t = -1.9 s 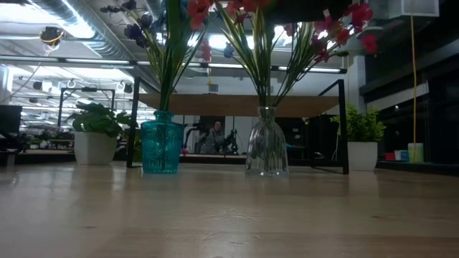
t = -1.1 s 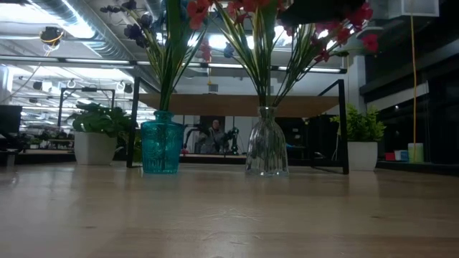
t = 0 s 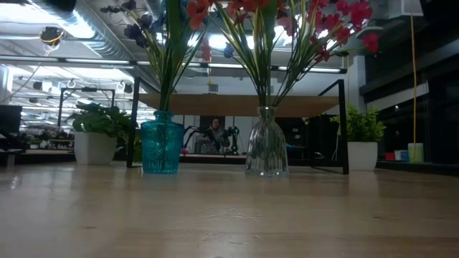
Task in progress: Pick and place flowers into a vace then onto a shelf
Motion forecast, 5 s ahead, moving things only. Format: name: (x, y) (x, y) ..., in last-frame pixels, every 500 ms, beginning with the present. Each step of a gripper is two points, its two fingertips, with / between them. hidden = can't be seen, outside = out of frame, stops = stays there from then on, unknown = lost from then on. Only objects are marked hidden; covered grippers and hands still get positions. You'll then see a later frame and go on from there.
clear glass vase with red flowers: (267, 142) (267, 142) (267, 142) (267, 142) (267, 142) (266, 142) (266, 142) (266, 139) (267, 135) (267, 130) (283, 96)
robot's left gripper: outside (98, 27)/(97, 27) (109, 35)/(109, 35) stops
robot's right gripper: outside outside (339, 45)/(334, 53) (321, 62)/(316, 75) (293, 101)/(298, 109) (263, 113)/(276, 118) (258, 120)/(272, 126) (243, 115)/(259, 119) (249, 118)/(262, 120) (252, 108)/(260, 109) (265, 72)/(272, 76)

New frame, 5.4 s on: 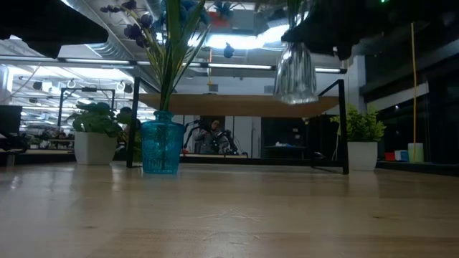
clear glass vase with red flowers: (296, 69) (307, 46) (302, 57) (295, 70) (293, 77) (288, 81) (289, 85) (289, 84) stops
robot's left gripper: (107, 36)/(107, 36) (115, 39)/(115, 39) (125, 45)/(124, 44) (128, 47)/(128, 47) stops
robot's right gripper: (280, 42)/(284, 49) (293, 19)/(296, 27) (290, 35)/(294, 40) (282, 50)/(285, 54) (281, 52)/(285, 57) (274, 62)/(279, 66) (277, 69)/(282, 72) (275, 68)/(283, 72) (276, 67)/(283, 72) (282, 64)/(290, 69) (283, 59)/(289, 65)

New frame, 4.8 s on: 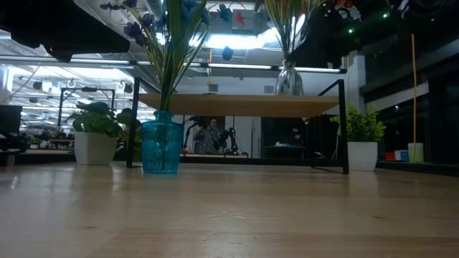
robot's left gripper: (129, 46)/(129, 46) (129, 46)/(129, 46) (129, 46)/(129, 46) (129, 46)/(129, 46) (128, 46)/(128, 46) (128, 47)/(128, 46) (130, 52)/(128, 40) (131, 52)/(134, 38) (153, 79)/(161, 75) (149, 96)/(161, 96) (155, 110)/(168, 109)
robot's right gripper: (284, 61)/(291, 67) (285, 55)/(291, 61) (302, 58)/(307, 64) (316, 35)/(316, 36) (326, 10)/(326, 10) (337, 25)/(336, 26) (337, 27)/(337, 27) (338, 31)/(337, 31) stops

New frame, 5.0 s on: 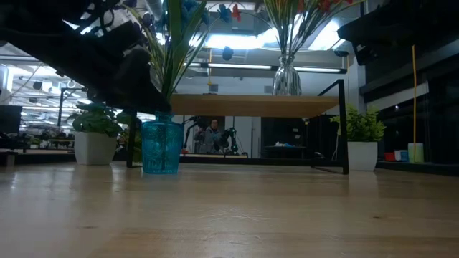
blue glass vase with blue and purple flowers: (161, 143) (161, 143) (161, 143) (162, 138) (162, 133) (163, 128) (163, 89) (163, 49) (169, 41) (177, 53) (188, 63)
robot's left gripper: (155, 110)/(168, 109) (158, 118)/(172, 118) (159, 120)/(173, 120) (162, 121)/(170, 120) (162, 120)/(169, 119) (167, 106)/(171, 102) (177, 75)/(180, 68) (169, 32)/(170, 19) (168, 18)/(169, 7) (179, 27)/(182, 20) (187, 54)/(191, 49)
robot's right gripper: (338, 32)/(338, 33) (338, 32)/(338, 33) (338, 32)/(338, 33) (338, 32)/(338, 33) (338, 33)/(338, 33) (339, 33)/(338, 34) (339, 33)/(338, 34) (339, 33)/(338, 34) (338, 29)/(337, 30) (326, 31)/(325, 32) (314, 42)/(314, 42)

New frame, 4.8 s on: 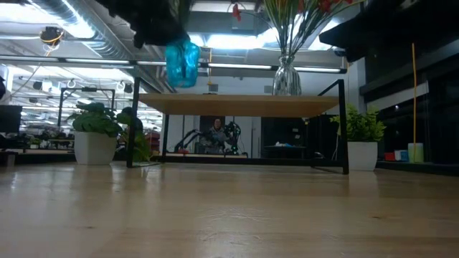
blue glass vase with blue and purple flowers: (182, 61) (196, 66) (200, 74) (201, 80) stops
robot's left gripper: (183, 44)/(186, 38) (197, 53)/(201, 48) (201, 64)/(205, 61) (201, 67)/(206, 64) (200, 67)/(206, 63) (194, 56)/(201, 50) (181, 41)/(183, 36) (160, 31)/(160, 31) (126, 41)/(126, 41) (121, 57)/(121, 57) (125, 60)/(125, 60)
robot's right gripper: (318, 38)/(318, 38) (308, 45)/(308, 46) (300, 46)/(300, 46) (300, 46)/(300, 46) (300, 46)/(300, 46) (300, 46)/(300, 46) (300, 47)/(300, 47) (304, 51)/(303, 52) (317, 36)/(317, 37) (354, 35)/(354, 35) (365, 44)/(364, 44)

